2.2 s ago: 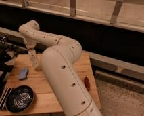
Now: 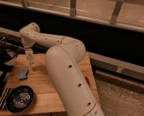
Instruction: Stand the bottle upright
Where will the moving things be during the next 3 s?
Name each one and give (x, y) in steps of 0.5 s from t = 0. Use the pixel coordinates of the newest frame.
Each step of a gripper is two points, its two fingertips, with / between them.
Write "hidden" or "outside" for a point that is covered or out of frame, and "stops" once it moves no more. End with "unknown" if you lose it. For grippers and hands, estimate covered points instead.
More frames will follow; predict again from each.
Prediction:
clear plastic bottle: (30, 56) (33, 55) (38, 56) (38, 56) (38, 57) stops
robot's right gripper: (26, 46)/(28, 46) (30, 46)/(31, 46) (33, 47)/(35, 46) (34, 46)/(35, 46) (30, 49)/(39, 46) (28, 50)/(41, 46) (28, 50)/(40, 46)

